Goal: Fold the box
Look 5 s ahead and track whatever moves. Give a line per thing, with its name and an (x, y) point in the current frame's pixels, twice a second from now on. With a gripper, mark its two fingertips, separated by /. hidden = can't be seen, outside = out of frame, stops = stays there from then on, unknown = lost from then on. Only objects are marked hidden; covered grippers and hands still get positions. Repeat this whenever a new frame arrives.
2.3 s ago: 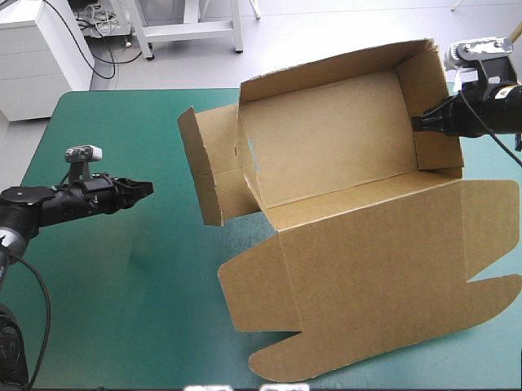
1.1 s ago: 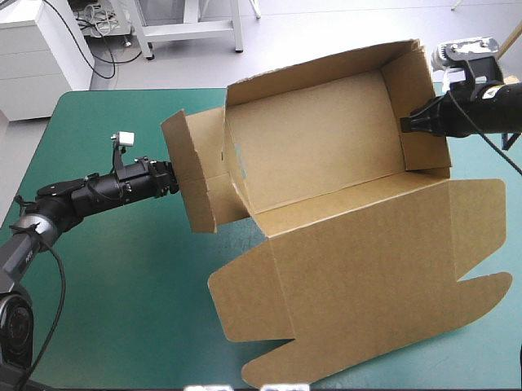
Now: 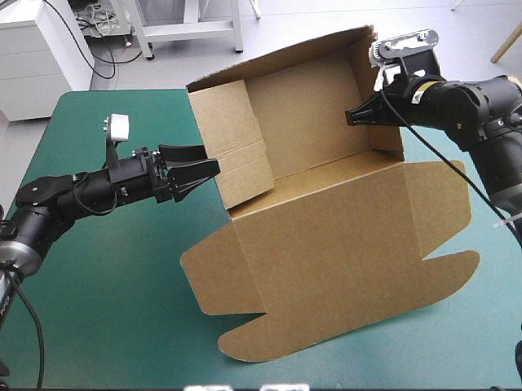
brown cardboard box: (324, 200) (323, 189) (321, 178) (319, 172) (311, 190) (311, 222) (311, 255) (311, 268) stops
left gripper: (219, 167)/(214, 152) (231, 147)/(227, 135) (243, 127)/(240, 119) (252, 112)/(250, 108) (252, 120)/(251, 116) (256, 141)/(254, 137) (259, 162)/(257, 158) (258, 179)/(261, 173) (253, 193)/(264, 182) (236, 166)/(251, 155) (192, 179)/(180, 151)
right gripper: (347, 119)/(349, 116) (350, 110)/(352, 107) (353, 101)/(355, 98) (354, 98)/(356, 94) (349, 112)/(351, 109) (340, 134)/(342, 131) (331, 157)/(334, 154) (322, 167)/(327, 171) (313, 170)/(323, 184) (324, 152)/(333, 165) (343, 140)/(355, 152)

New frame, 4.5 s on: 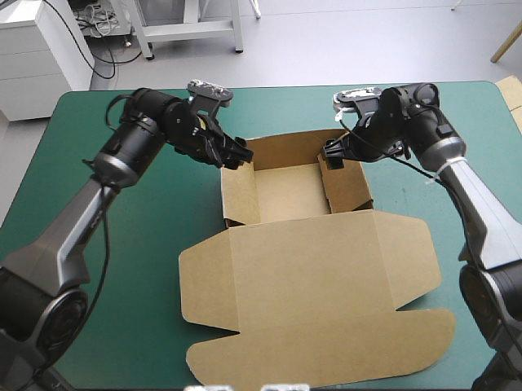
brown cardboard box: (311, 269) (311, 269) (311, 269) (311, 269) (322, 265) (379, 244) (426, 228) (437, 233) (447, 237) stops
left gripper: (236, 166)/(251, 155) (191, 180)/(180, 151) (152, 303)/(144, 264) (155, 317)/(146, 280) (158, 328)/(147, 294) (158, 327)/(148, 292) stops
right gripper: (324, 152)/(333, 165) (343, 140)/(355, 152) (341, 143)/(354, 156) (330, 159)/(338, 163) (333, 168)/(337, 166) (398, 148)/(402, 146) (455, 134)/(458, 134) (480, 142)/(485, 151) (502, 145)/(508, 163) (501, 110)/(511, 126) (448, 101)/(478, 113)

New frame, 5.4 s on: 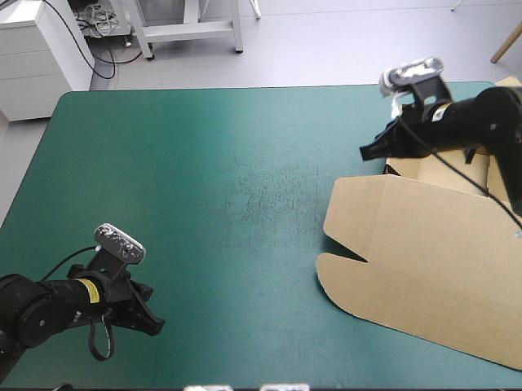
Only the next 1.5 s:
left gripper: (161, 327)/(152, 292) (165, 358)/(155, 328) (163, 366)/(153, 336) (162, 371)/(153, 340)
right gripper: (361, 153)/(380, 141) (379, 311)/(391, 283) (388, 342)/(398, 303) (393, 359)/(402, 314)

